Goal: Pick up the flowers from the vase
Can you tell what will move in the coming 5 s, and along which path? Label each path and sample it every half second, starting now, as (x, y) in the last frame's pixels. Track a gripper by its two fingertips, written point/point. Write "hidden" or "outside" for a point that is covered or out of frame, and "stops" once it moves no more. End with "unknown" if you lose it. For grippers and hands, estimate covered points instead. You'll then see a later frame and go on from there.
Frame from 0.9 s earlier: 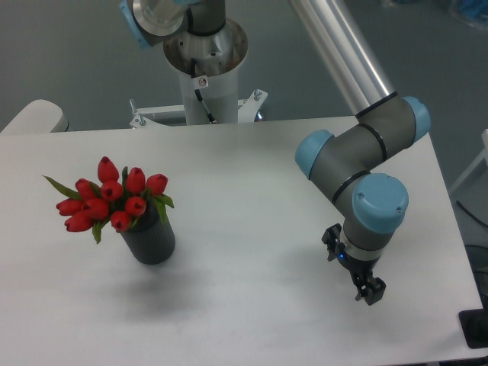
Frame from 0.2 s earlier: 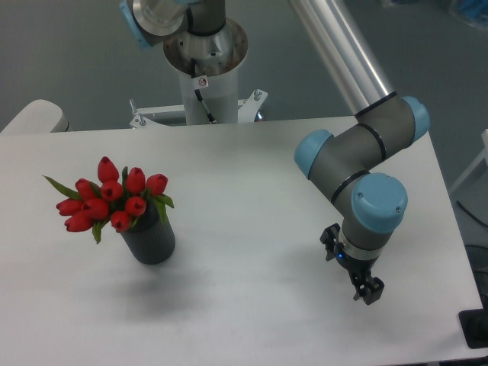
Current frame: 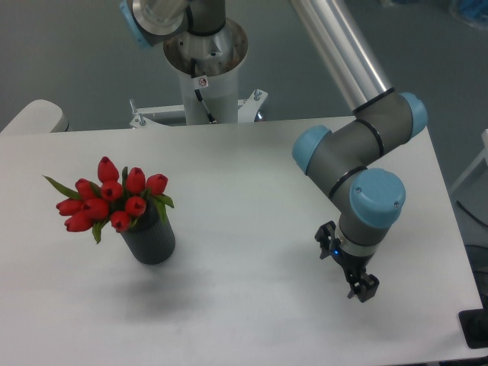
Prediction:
dark cylindrical vase: (143, 225) (143, 225) (143, 225) (143, 225) (143, 225) (143, 225) (143, 225) (143, 225) (139, 224) (134, 221) (131, 219)
gripper: (353, 293)/(328, 257) (310, 283)/(285, 247) (276, 255)/(250, 219) (251, 231)/(225, 193) (187, 223)/(165, 182) (162, 226)/(141, 183) (154, 226)/(133, 183) (140, 232)/(121, 189) (131, 226)/(119, 198) (125, 210)/(121, 202) (117, 201)/(113, 193)

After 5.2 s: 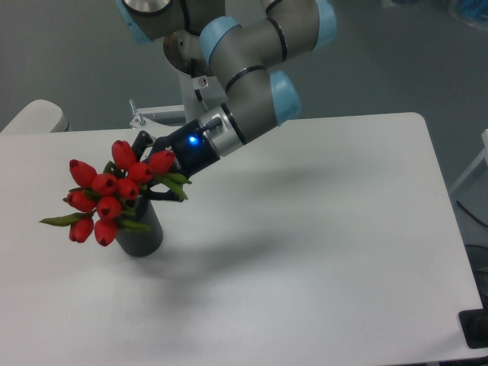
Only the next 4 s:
red tulip bouquet: (114, 194) (135, 186) (172, 182) (238, 188) (307, 233) (315, 283) (316, 298) (314, 307) (308, 307)
gripper: (118, 198)/(113, 190) (128, 190)/(123, 181) (155, 185)/(148, 175) (225, 203)/(216, 194) (293, 239)/(286, 233) (317, 270)/(312, 267) (317, 275)/(313, 272) (329, 282)/(327, 280) (328, 283)/(326, 281)

